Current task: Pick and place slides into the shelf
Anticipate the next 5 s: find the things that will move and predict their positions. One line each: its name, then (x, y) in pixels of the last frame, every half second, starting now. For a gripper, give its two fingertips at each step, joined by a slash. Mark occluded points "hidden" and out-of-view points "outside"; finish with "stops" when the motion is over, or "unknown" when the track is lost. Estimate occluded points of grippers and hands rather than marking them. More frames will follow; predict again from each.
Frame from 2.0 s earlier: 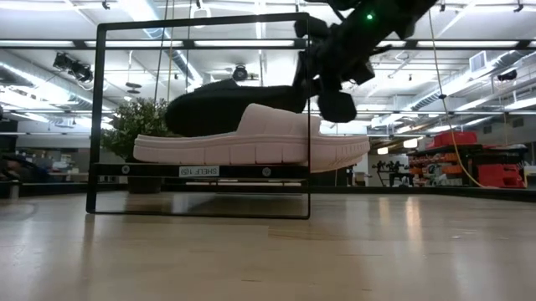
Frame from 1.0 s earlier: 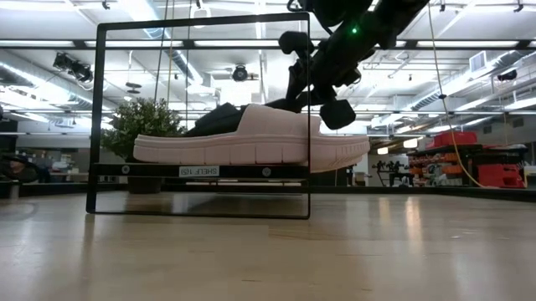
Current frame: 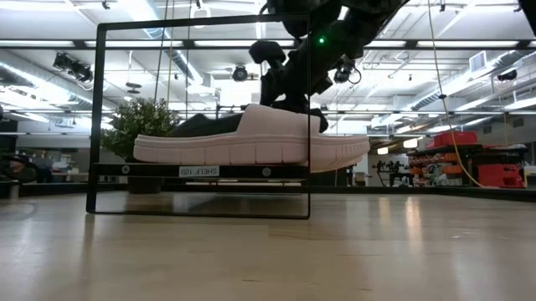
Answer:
black slide sandal: (226, 131) (229, 133) (230, 136) (231, 139) (232, 141) (235, 141) (236, 142) (236, 143) stops
robot's right gripper: (263, 111)/(266, 117) (267, 114)/(271, 120) (264, 119)/(269, 126) (264, 129)/(270, 135) (266, 135)/(272, 142) (274, 136)/(281, 141) (272, 139)/(281, 146) (271, 140)/(282, 148) (268, 140)/(284, 152) (277, 140)/(294, 151) (295, 120)/(312, 129)

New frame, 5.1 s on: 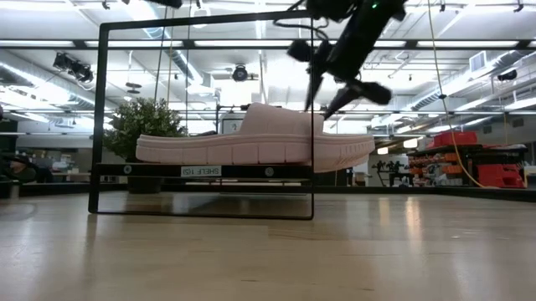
black slide sandal: hidden hidden hidden hidden hidden hidden hidden hidden hidden (134, 2) (177, 24)
robot's left gripper: (180, 8)/(183, 6) (137, 49)/(139, 46) (45, 91)/(48, 80) outside outside outside outside outside outside outside outside
robot's right gripper: (306, 113)/(322, 121) (339, 99)/(352, 105) (343, 99)/(354, 104) (344, 98)/(353, 103) (344, 98)/(353, 103) (343, 98)/(353, 102) (344, 99)/(353, 102) (344, 99)/(352, 102) (344, 99)/(352, 102) (342, 98)/(350, 101) (323, 88)/(332, 95)

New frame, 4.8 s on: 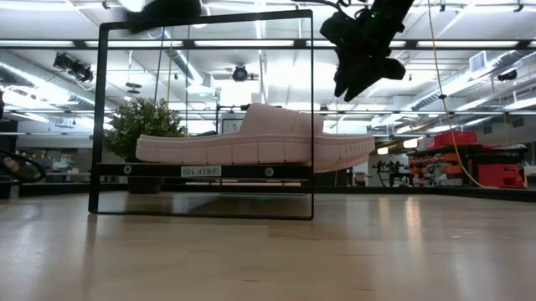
black slide sandal: (164, 7) (196, 50) (226, 66) (240, 64) (246, 69) stops
robot's left gripper: outside (185, 28)/(184, 28) (207, 56)/(206, 56) (216, 53)/(215, 53) (222, 57)/(221, 57) (217, 60)/(216, 60) (221, 57)/(219, 57) stops
robot's right gripper: (338, 97)/(347, 101) (302, 38)/(309, 50) (289, 1)/(293, 23) (274, 3)/(281, 31) (258, 3)/(266, 30) (249, 15)/(259, 38) (253, 3)/(258, 26) (250, 17)/(256, 38) (243, 32)/(249, 50) (245, 36)/(248, 44) (237, 15)/(242, 37)

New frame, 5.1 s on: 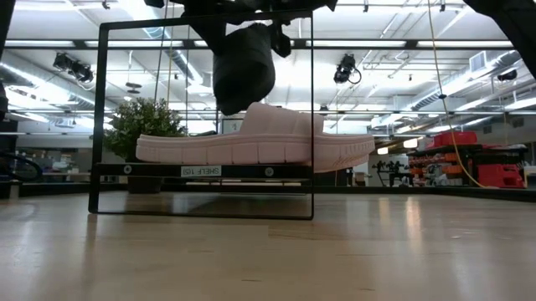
black slide sandal: (244, 69) (244, 69) (242, 69) (241, 69) (243, 69) (242, 67) (244, 71) (250, 80) (265, 85) (294, 84) (276, 73)
robot's left gripper: (220, 54)/(219, 54) (220, 54)/(219, 54) (221, 53)/(219, 53) (221, 53)/(219, 53) (221, 53)/(220, 53) (221, 53)/(220, 52) (227, 56)/(223, 55) (223, 70)/(219, 67) (213, 80)/(213, 79) (220, 59)/(221, 59) (235, 27)/(237, 25)
robot's right gripper: (236, 13)/(241, 36) (239, 19)/(241, 31) (243, 31)/(249, 48) (253, 44)/(259, 58) (265, 53)/(271, 67) (271, 56)/(272, 59) (278, 63)/(278, 64) (284, 74)/(284, 74) (300, 75)/(301, 75) (330, 64)/(331, 64) (334, 78)/(335, 79)

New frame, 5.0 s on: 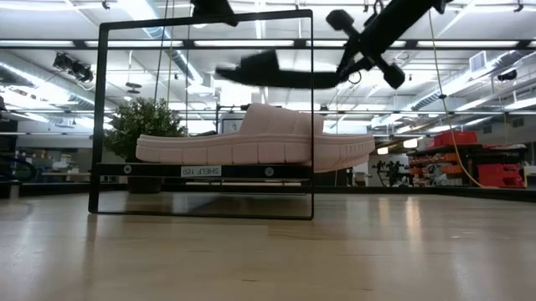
black slide sandal: (276, 73) (248, 103) (239, 114) (235, 125) (237, 135) (240, 144) hidden hidden hidden hidden hidden
robot's left gripper: (235, 27)/(237, 25) (243, 16)/(244, 14) (249, 8)/(249, 7) (249, 7)/(250, 6) (250, 6)/(250, 5) (250, 5)/(250, 5) (250, 5)/(250, 5) (250, 5)/(251, 4) (250, 6)/(251, 4) (251, 11)/(252, 11) (243, 60)/(243, 59)
robot's right gripper: (334, 78)/(335, 79) (309, 100)/(310, 101) (292, 117)/(293, 117) (294, 120)/(295, 120) (286, 134)/(287, 135) (286, 144)/(287, 145) (291, 151)/(292, 151) (293, 154)/(295, 155) (288, 152)/(299, 158) (289, 135)/(299, 143) (310, 133)/(323, 139)

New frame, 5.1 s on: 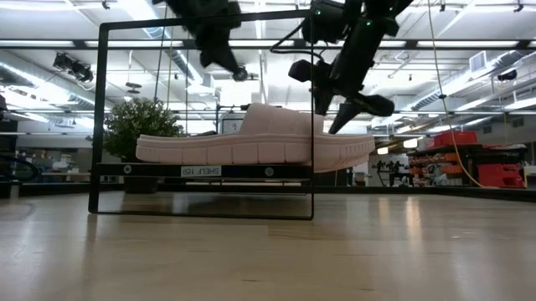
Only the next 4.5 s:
robot's left gripper: (238, 72)/(238, 71) (220, 71)/(220, 70) (222, 43)/(222, 41) (226, 8)/(225, 8) outside outside (187, 3)/(187, 3) outside (165, 2)/(165, 2) (150, 10)/(150, 10)
robot's right gripper: (315, 132)/(328, 138) (348, 114)/(361, 118) (402, 50)/(406, 55) (424, 13)/(424, 13) outside outside outside (334, 1)/(334, 1) (335, 19)/(335, 19) (335, 20)/(335, 21)

